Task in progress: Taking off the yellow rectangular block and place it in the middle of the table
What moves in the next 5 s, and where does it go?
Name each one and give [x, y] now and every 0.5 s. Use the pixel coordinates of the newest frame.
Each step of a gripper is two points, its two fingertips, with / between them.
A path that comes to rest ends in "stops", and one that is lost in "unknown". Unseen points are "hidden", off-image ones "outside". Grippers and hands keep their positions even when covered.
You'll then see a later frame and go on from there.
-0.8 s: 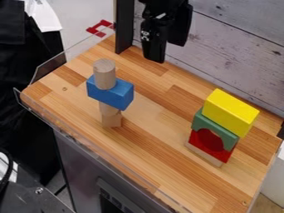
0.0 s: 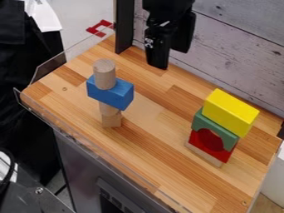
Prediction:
yellow rectangular block: [230, 113] [230, 113] [230, 113] [231, 112] [233, 111] [217, 93] [190, 75] [173, 71] [175, 76] [169, 85] [161, 97]
black robot gripper: [158, 66]/[180, 50] [192, 81]/[216, 62] [205, 101]/[229, 83] [215, 111]/[236, 94] [222, 110]/[237, 96] [206, 92]/[221, 78] [178, 74]/[194, 60] [161, 68]/[179, 57] [163, 73]/[184, 65] [156, 82]/[179, 78] [149, 94]/[172, 92]

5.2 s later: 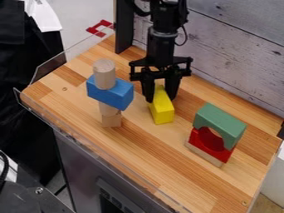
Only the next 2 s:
black robot gripper: [150, 101]/[172, 99] [149, 99]/[175, 94] [149, 80]/[184, 73] [157, 70]/[198, 66] [150, 40]/[191, 44]

